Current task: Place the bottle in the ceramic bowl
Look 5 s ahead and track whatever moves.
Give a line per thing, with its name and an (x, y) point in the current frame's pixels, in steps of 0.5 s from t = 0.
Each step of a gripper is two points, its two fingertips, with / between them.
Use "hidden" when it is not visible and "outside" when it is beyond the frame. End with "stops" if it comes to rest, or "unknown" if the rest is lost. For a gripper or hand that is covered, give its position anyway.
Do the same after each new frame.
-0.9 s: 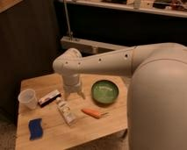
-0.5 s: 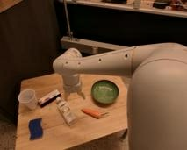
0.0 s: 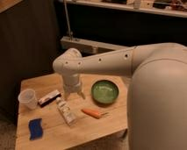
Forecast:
robot's right gripper: (66, 98)/(84, 97) (66, 98)/(84, 97) (66, 98)/(84, 97) (66, 95)/(83, 93) (66, 92)/(82, 89) (61, 97)/(76, 92) (59, 102)/(74, 96) (53, 109)/(69, 102) (56, 113)/(71, 106) (58, 116)/(73, 108) (65, 113)/(70, 110)

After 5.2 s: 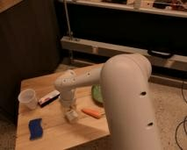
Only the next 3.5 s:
clear plastic bottle with white cap: (69, 110) (75, 92) (86, 81) (103, 80) (107, 86) (109, 91) (108, 91) (107, 90)
robot's right gripper: (67, 111)/(69, 110) (72, 95)/(73, 95) (87, 78)/(88, 78) (105, 80)/(106, 79) (108, 86)/(109, 86) (107, 91)/(113, 90) (99, 90)/(116, 89) (97, 86)/(115, 87)

